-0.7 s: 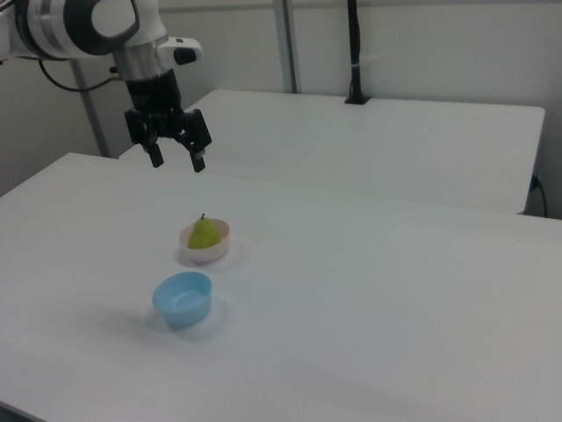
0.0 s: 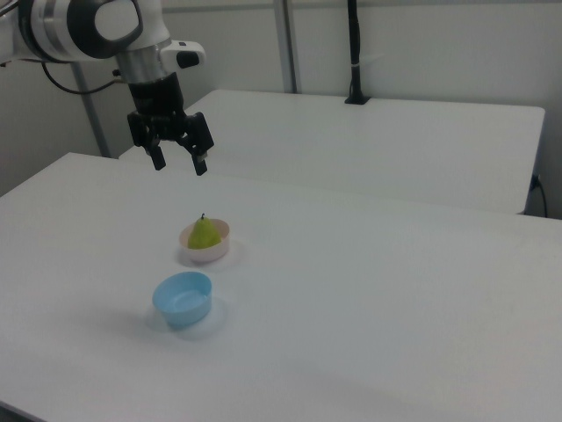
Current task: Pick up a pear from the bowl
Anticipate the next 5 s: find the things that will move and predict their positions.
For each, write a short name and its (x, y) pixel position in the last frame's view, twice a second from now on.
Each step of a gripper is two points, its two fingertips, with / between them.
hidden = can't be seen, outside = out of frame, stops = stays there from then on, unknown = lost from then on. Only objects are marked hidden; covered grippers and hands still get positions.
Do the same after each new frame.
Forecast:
green pear: (205, 236) (205, 236) (205, 236) (205, 236) (204, 236) (204, 234) (213, 218) (230, 211) (272, 237) (296, 251) (297, 253)
gripper: (202, 173)/(164, 168) (211, 180)/(173, 176) (205, 198)/(169, 195) (210, 218)/(178, 214) (215, 234)/(187, 230) (215, 238)/(195, 236) (215, 222)/(195, 219) (245, 208)/(225, 204) (290, 234)/(270, 229) (309, 253)/(288, 248) (310, 237)/(278, 231)

